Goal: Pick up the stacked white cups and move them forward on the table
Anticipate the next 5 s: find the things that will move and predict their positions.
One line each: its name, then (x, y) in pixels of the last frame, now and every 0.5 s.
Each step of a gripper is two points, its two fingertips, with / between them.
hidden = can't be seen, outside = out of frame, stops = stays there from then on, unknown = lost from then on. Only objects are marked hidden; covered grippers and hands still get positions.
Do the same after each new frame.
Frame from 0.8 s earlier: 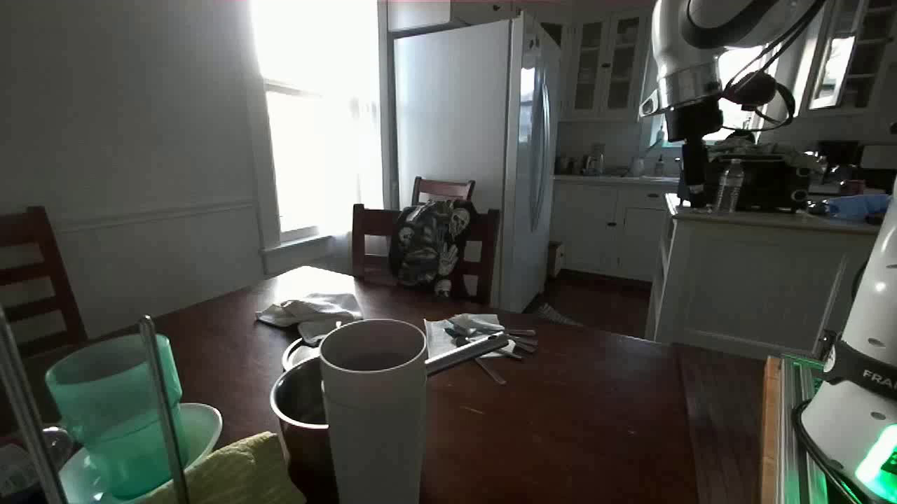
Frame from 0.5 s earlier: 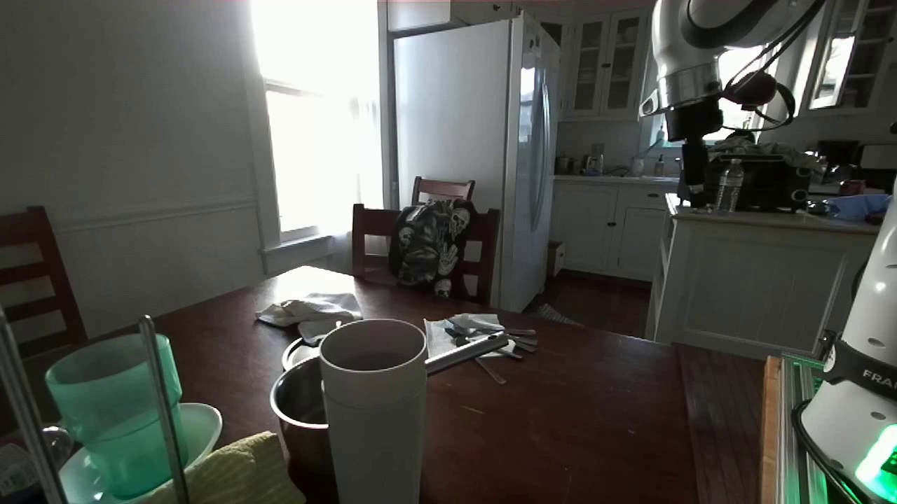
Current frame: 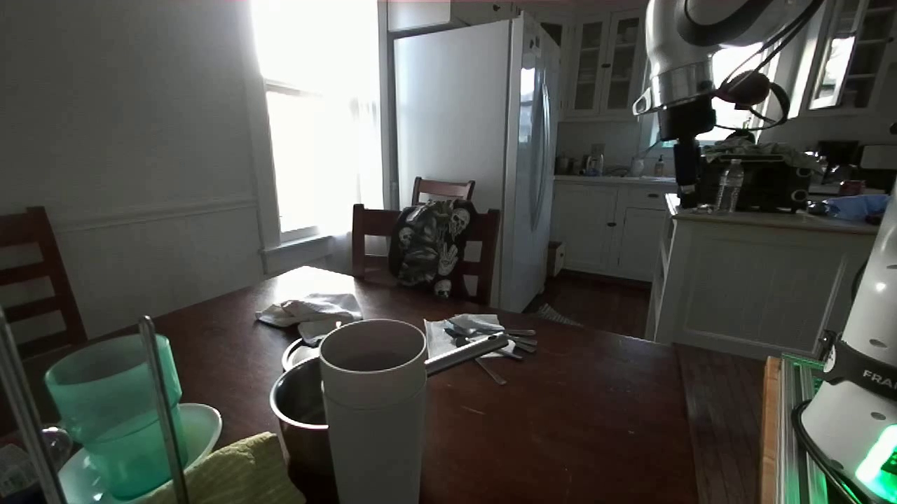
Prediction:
stacked white cups: (376, 424) (376, 424) (376, 424) (376, 424) (376, 424) (376, 424) (376, 424) (376, 424) (373, 425) (360, 407) (337, 315)
gripper: (693, 199)/(689, 207) (645, 202)/(629, 210) (602, 226)/(567, 240) (512, 256)/(457, 268) (503, 257)/(447, 268) (489, 283)/(422, 295) (478, 323)/(405, 341) (464, 349)/(391, 368) (443, 376)/(402, 390) (416, 379)/(411, 381) (403, 296)/(398, 297)

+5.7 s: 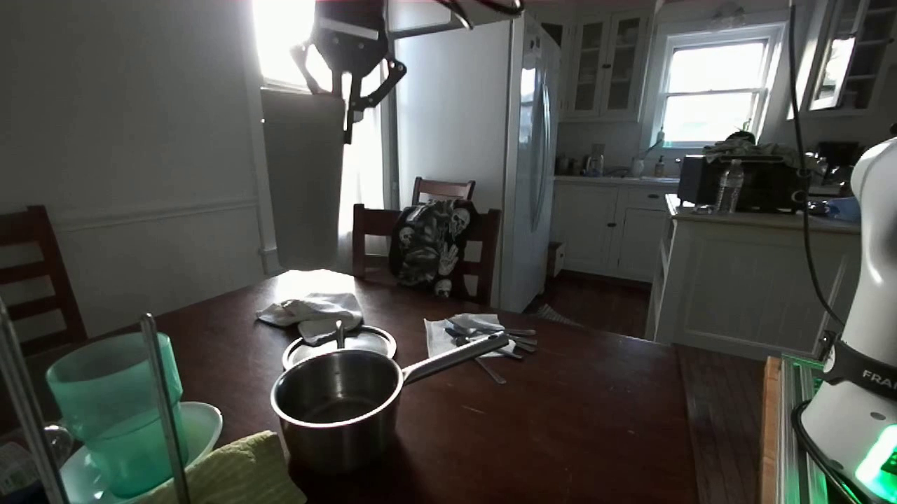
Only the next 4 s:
stacked white cups: (304, 179) (234, 257) (206, 312) (202, 314) (212, 324) (224, 325) stops
gripper: (345, 145)/(341, 144) (271, 230)/(266, 229) (242, 286)/(238, 286) (235, 288)/(231, 287) (242, 300)/(238, 299) (251, 297)/(218, 291) (257, 236)/(192, 224) (272, 143)/(179, 131) (370, 90)/(290, 71)

